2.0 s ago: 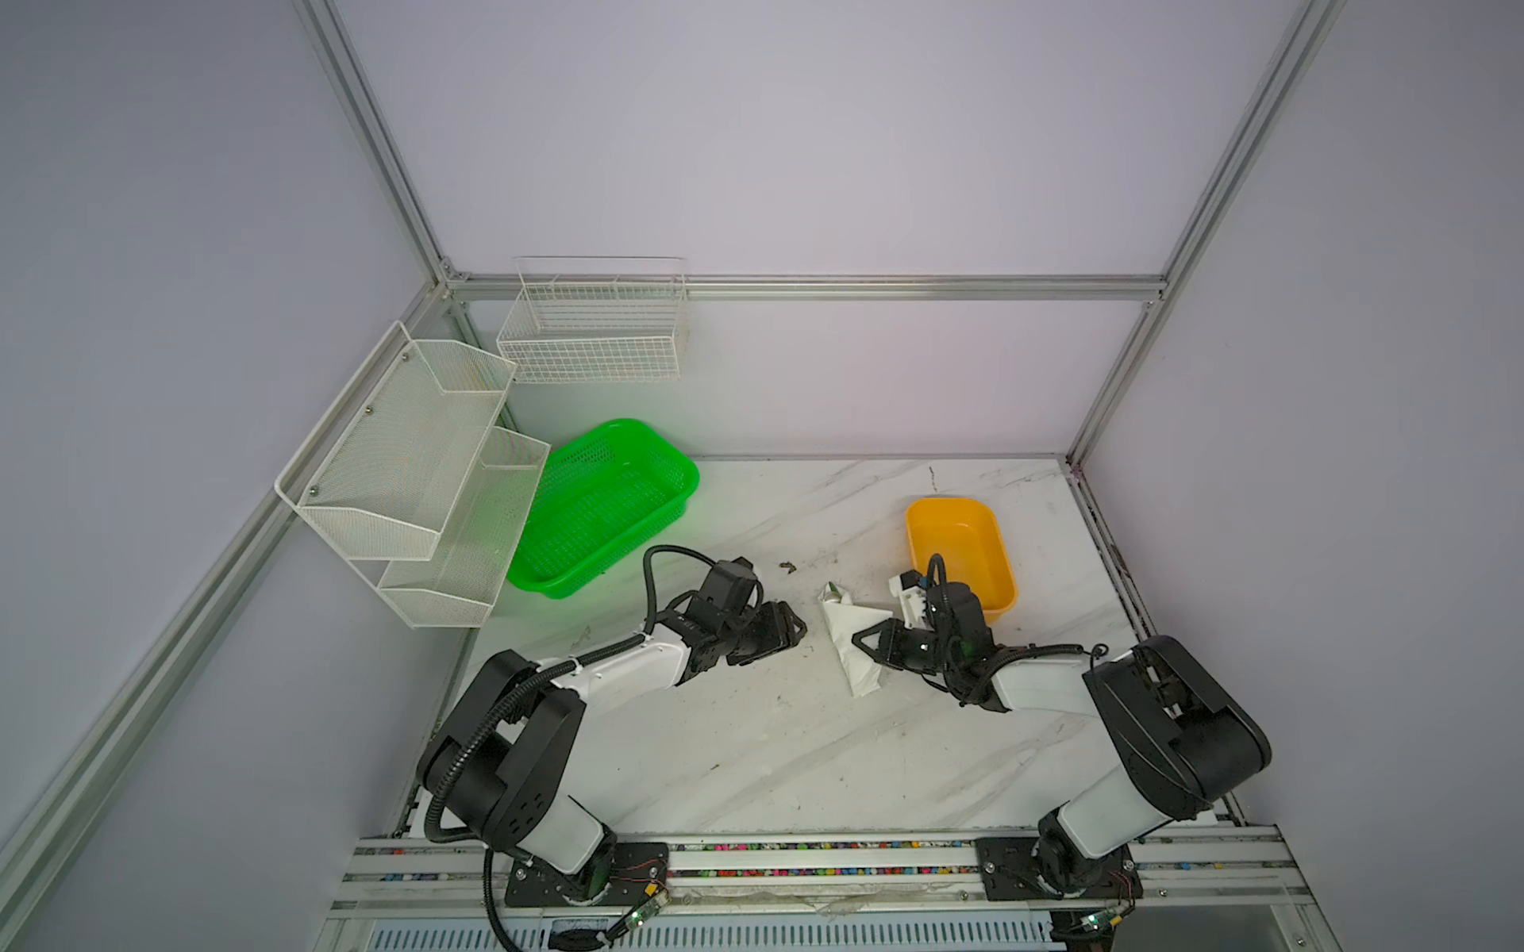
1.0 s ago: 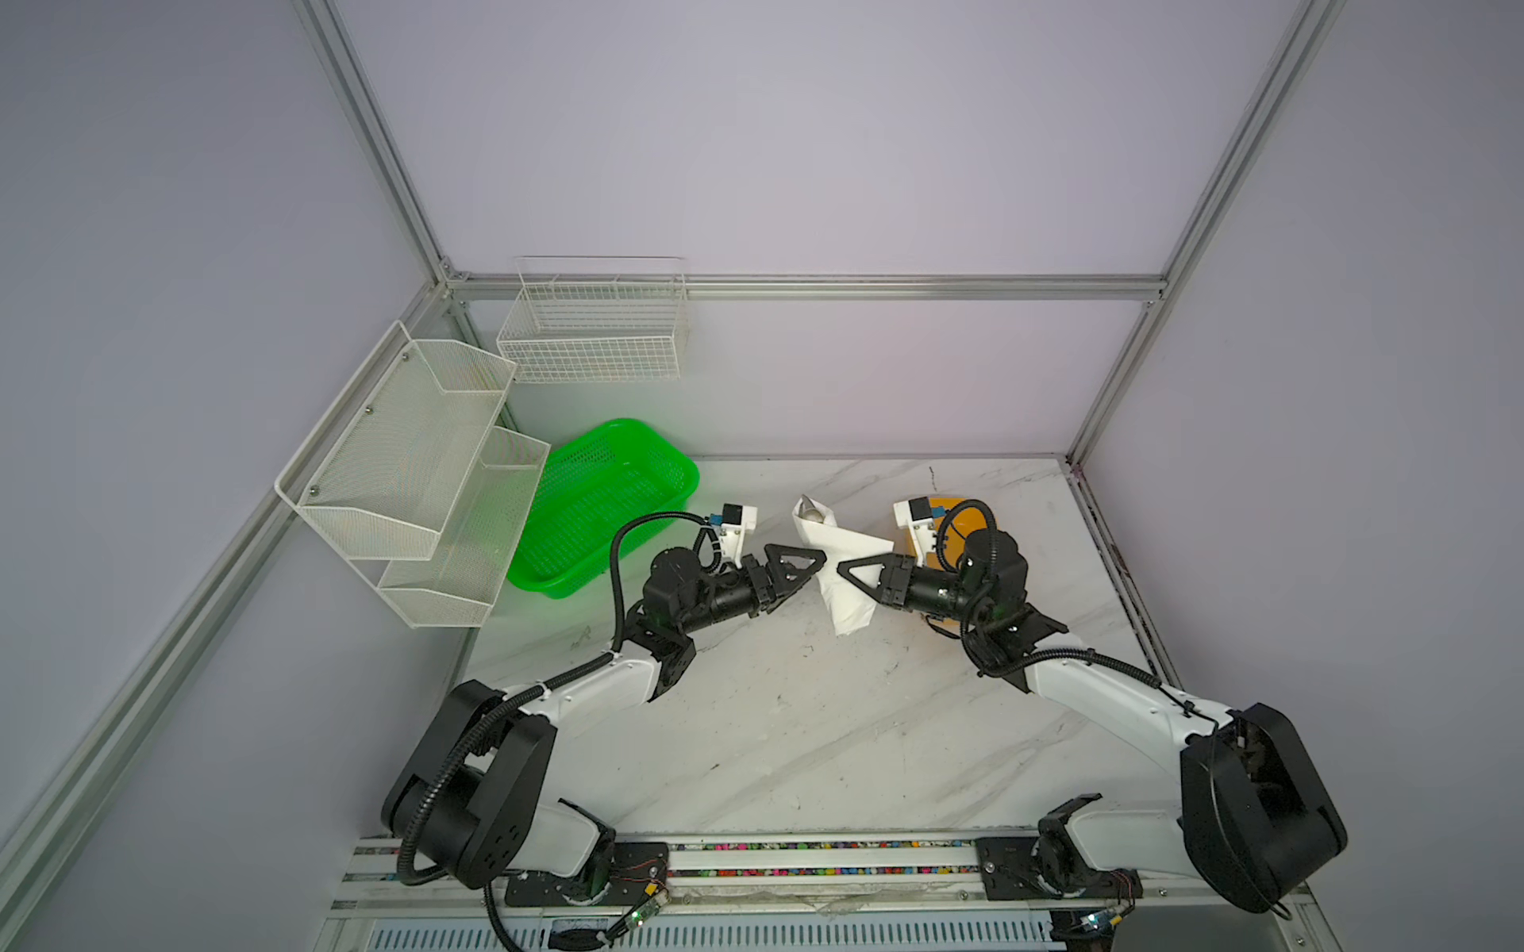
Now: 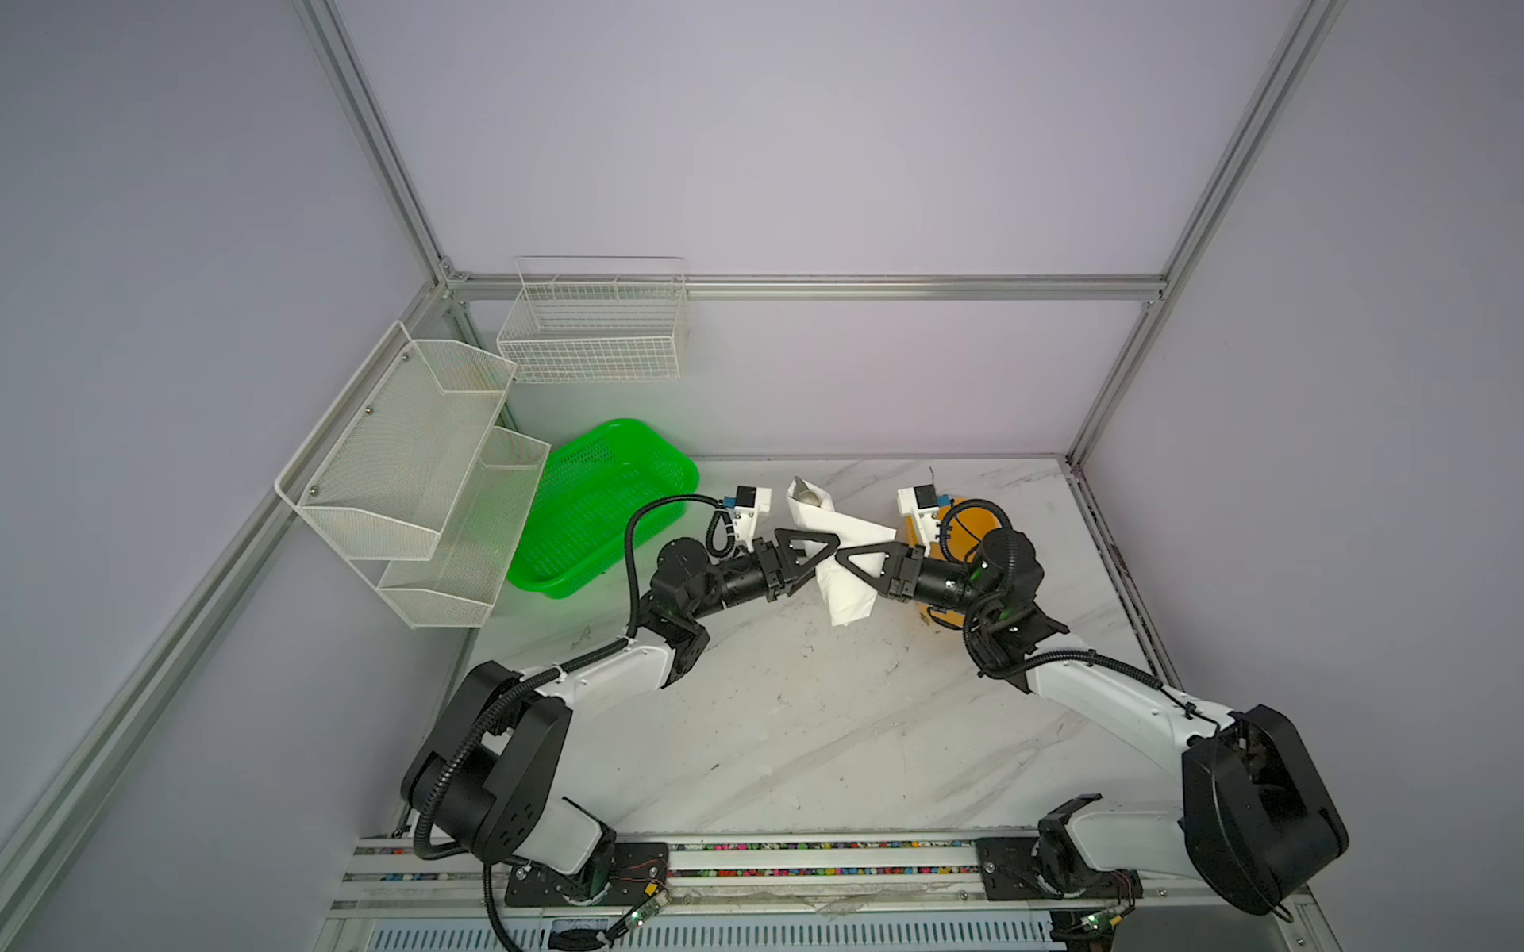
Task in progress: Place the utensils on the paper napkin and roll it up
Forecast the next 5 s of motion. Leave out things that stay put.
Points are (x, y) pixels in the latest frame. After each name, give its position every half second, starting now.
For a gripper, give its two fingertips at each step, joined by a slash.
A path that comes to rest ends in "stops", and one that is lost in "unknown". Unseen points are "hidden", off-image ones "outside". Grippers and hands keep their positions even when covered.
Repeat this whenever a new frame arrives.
robot's right gripper: (837, 556)/(837, 556) (837, 556)/(837, 556) (837, 557)/(837, 557) (837, 558)/(837, 558) (836, 561)/(836, 561) (839, 558)/(840, 560) (861, 558)/(864, 562) (881, 544)/(890, 549) (868, 548)/(874, 549) (850, 553)/(859, 555) (851, 557)/(859, 559)

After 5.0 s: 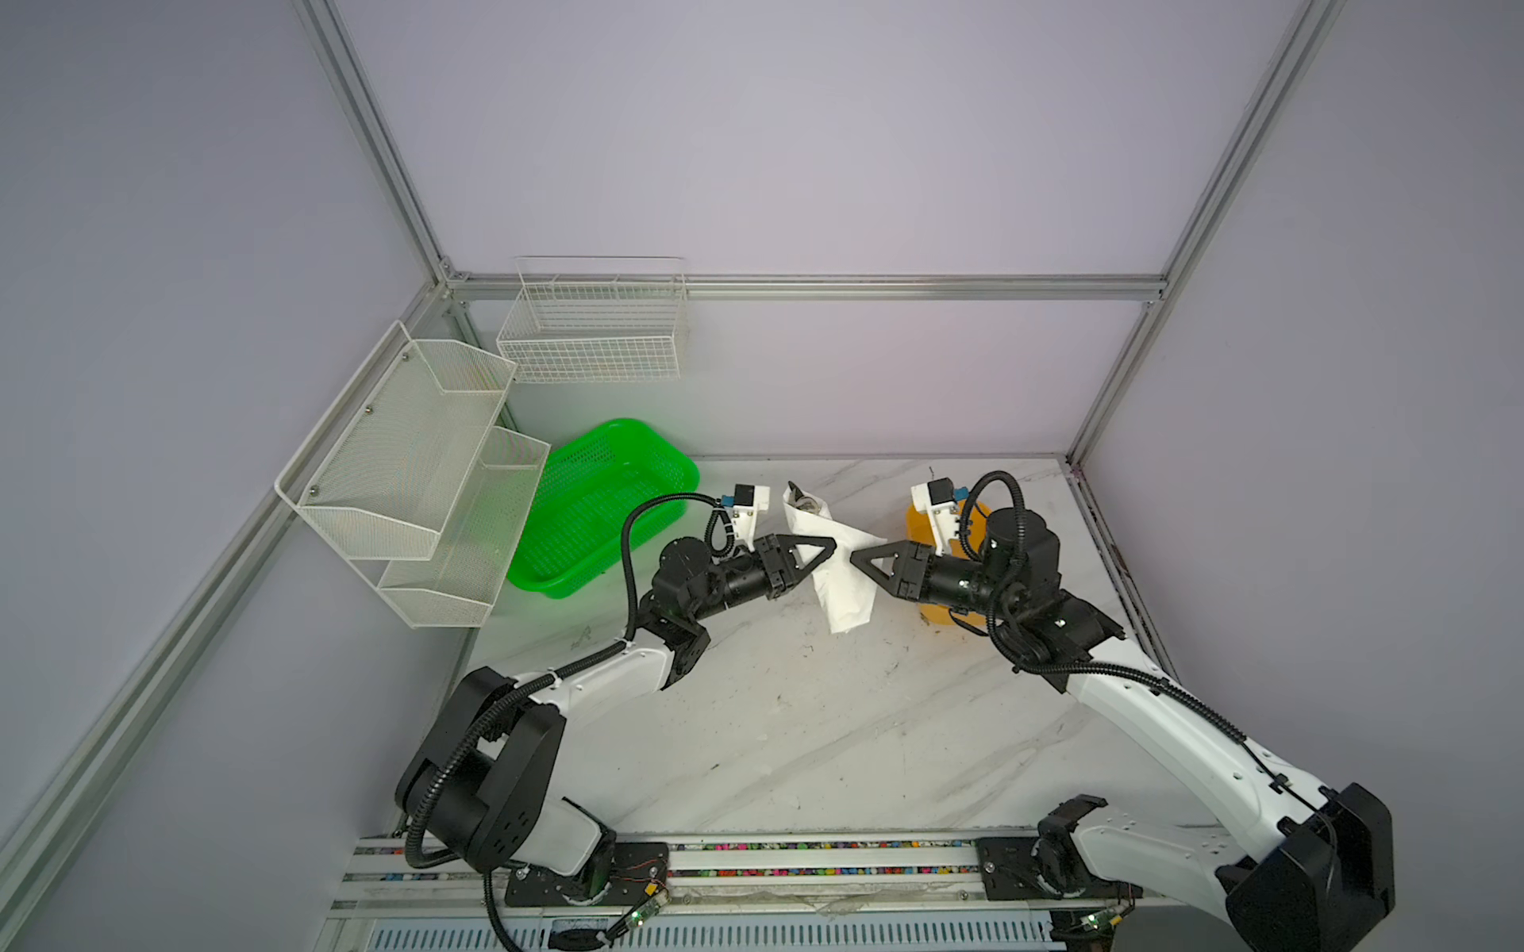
robot's right gripper: (851, 557)/(859, 559) (843, 534)/(847, 535) (857, 536)/(861, 537) (861, 599)/(864, 599) (864, 609)/(868, 609) (877, 561)/(884, 562) (845, 560)/(857, 561) (830, 571)/(840, 571) (823, 576)/(831, 575) (809, 588)/(815, 587) (812, 592)/(815, 592)

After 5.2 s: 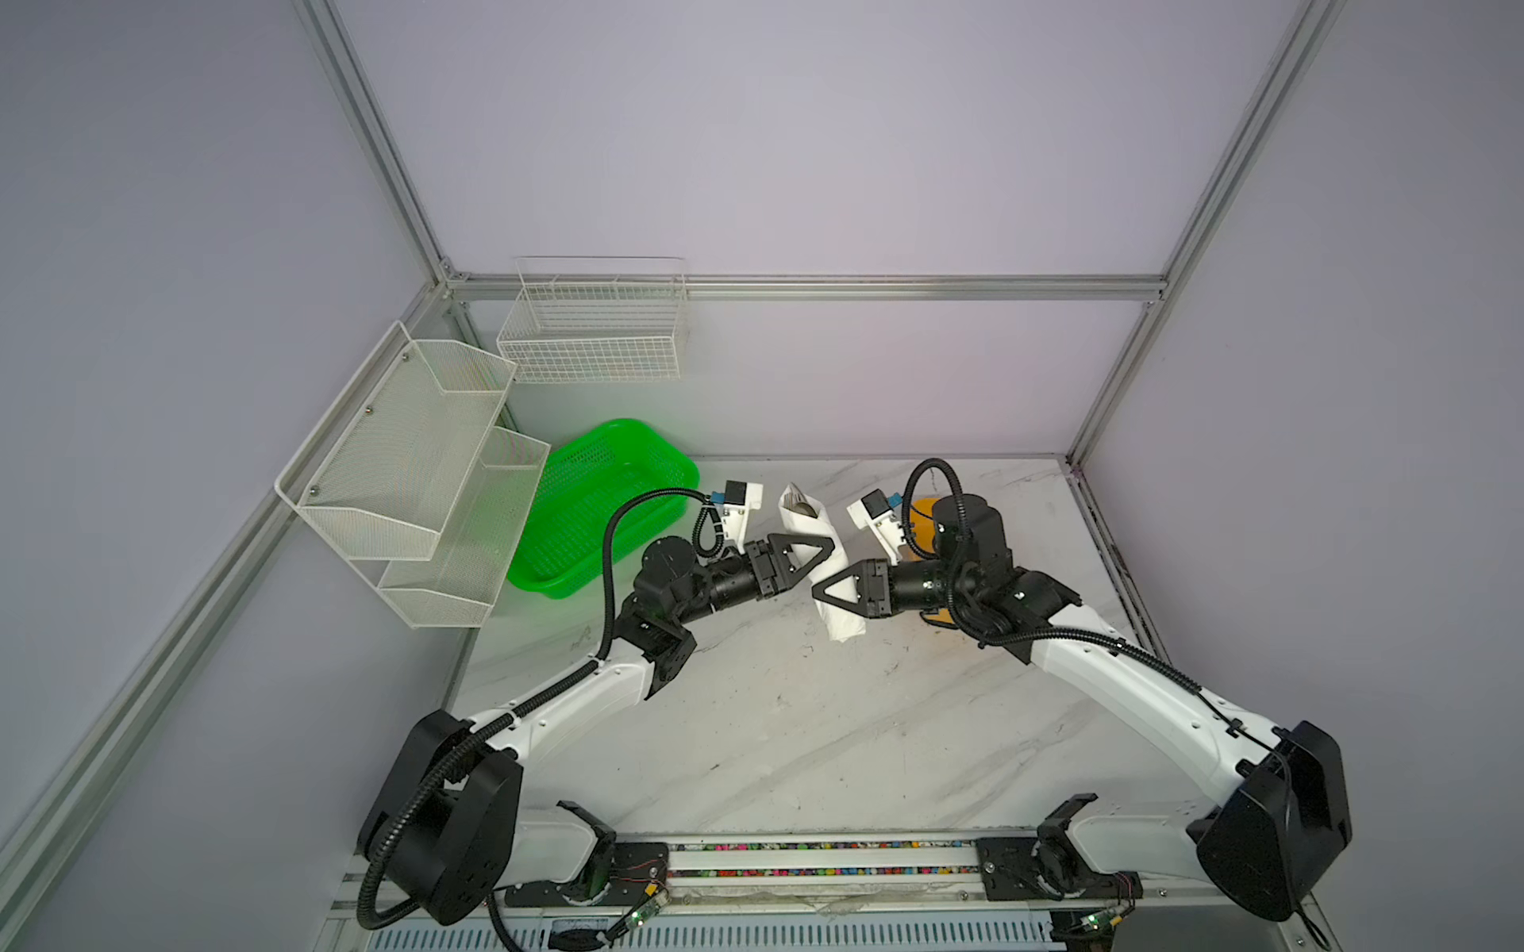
robot's right gripper: (812, 592)/(815, 592) (810, 591)/(812, 591) (808, 586)/(809, 586) (810, 593)/(812, 593) (815, 600)/(820, 598) (816, 606)/(818, 606) (814, 597)/(816, 596) (814, 598)/(816, 598) (824, 595)/(828, 595) (847, 619)/(852, 618) (853, 632)/(860, 631)

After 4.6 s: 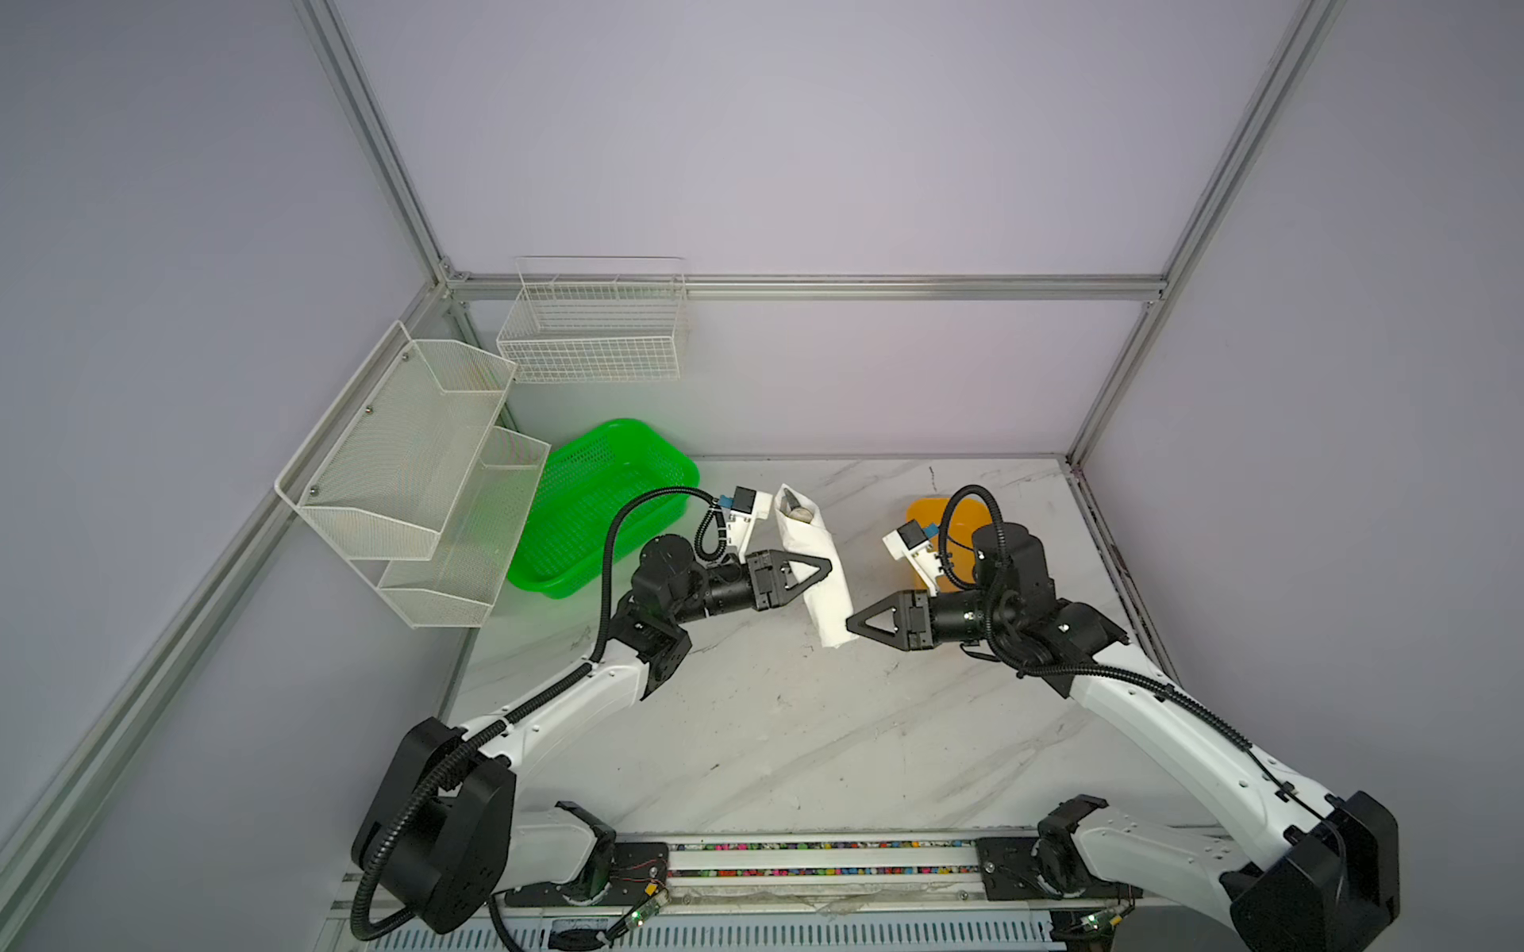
robot's right gripper: (848, 625)/(854, 624) (854, 631)/(860, 630) (857, 634)/(864, 634) (866, 619)/(873, 618) (857, 621)/(863, 619) (859, 635)/(866, 635) (854, 581)/(865, 575) (818, 593)/(824, 590) stops

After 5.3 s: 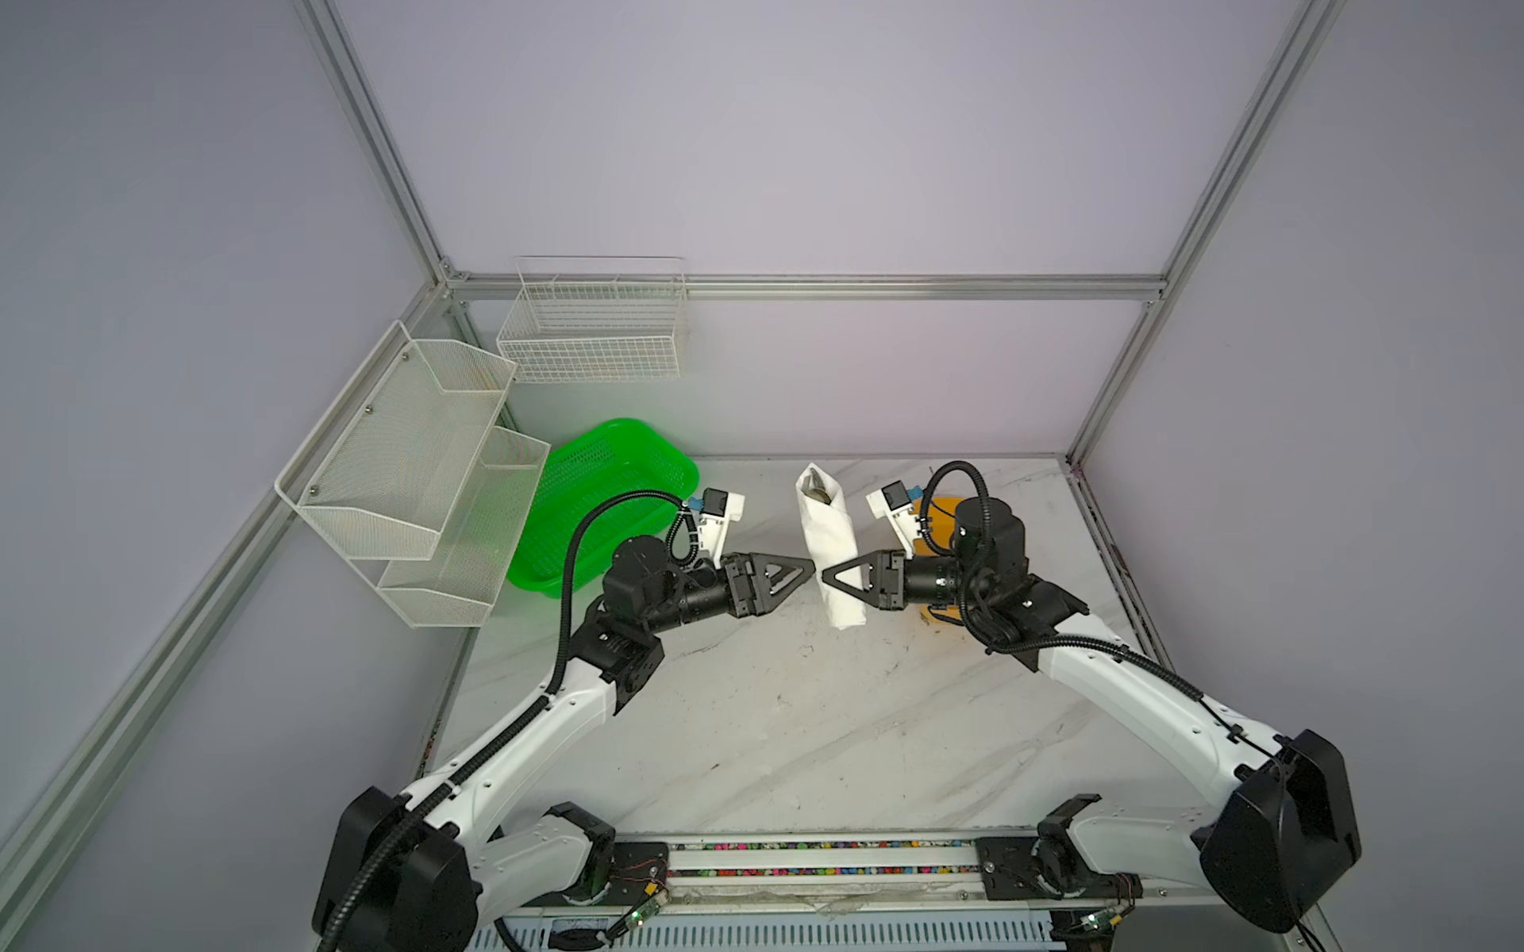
green plastic basket: (598, 507) (598, 507) (598, 507) (599, 508) (633, 532) (678, 559) (704, 572) stops
robot's left gripper: (792, 564)/(812, 566) (689, 551)/(739, 543) (607, 532)/(665, 531) (613, 534)/(664, 533) (669, 552)/(709, 544) (735, 597)/(771, 573) (772, 574)/(800, 543) (787, 527)/(812, 516) (807, 525)/(823, 517) (816, 531)/(826, 523) (831, 537)/(837, 531)

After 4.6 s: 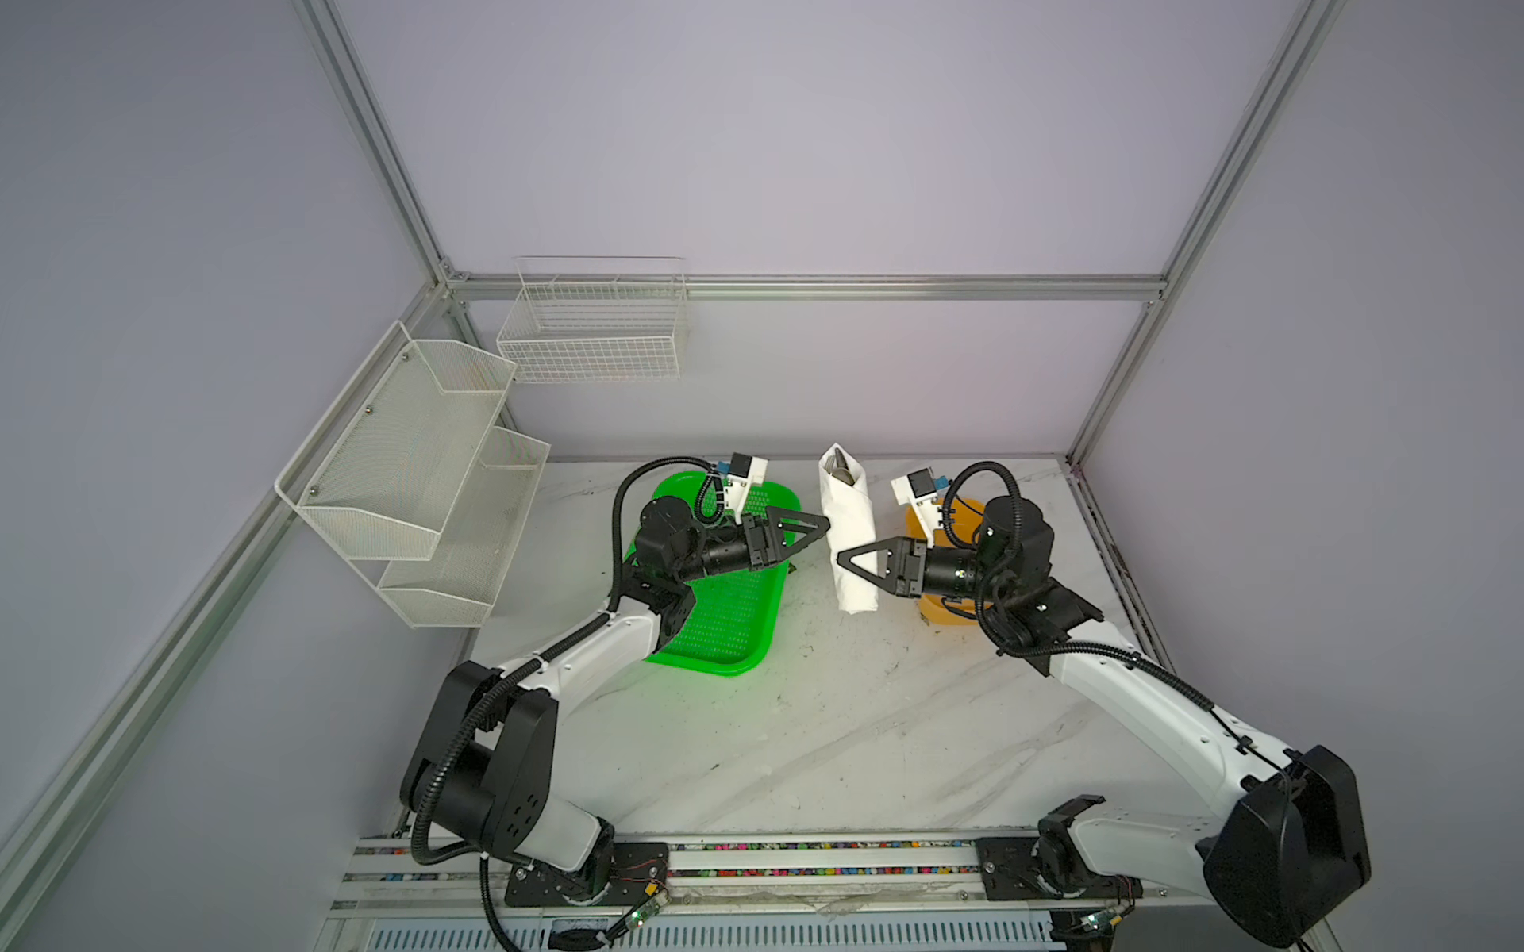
white paper napkin with utensils: (848, 528) (844, 530) (841, 531) (841, 531) (830, 527) (764, 536) (732, 566) (731, 583) (740, 593) stops
robot's left gripper: (818, 534)/(828, 525) (833, 537)/(839, 531) (847, 535)/(849, 533) (849, 532)/(849, 532) (845, 532)/(846, 532) (761, 517)/(762, 517) (739, 572)/(740, 572) (737, 581)/(738, 580) (748, 589)/(750, 588) (753, 602)/(756, 601) (752, 602)/(756, 600)
robot's right gripper: (839, 559)/(839, 559) (833, 560)/(834, 559) (831, 562)/(832, 562) (832, 562)/(832, 562) (831, 562)/(834, 562) (837, 565)/(846, 566) (839, 570)/(850, 571) (835, 572)/(847, 573) (832, 571)/(843, 572) (829, 573)/(840, 575) (798, 595)/(819, 599)

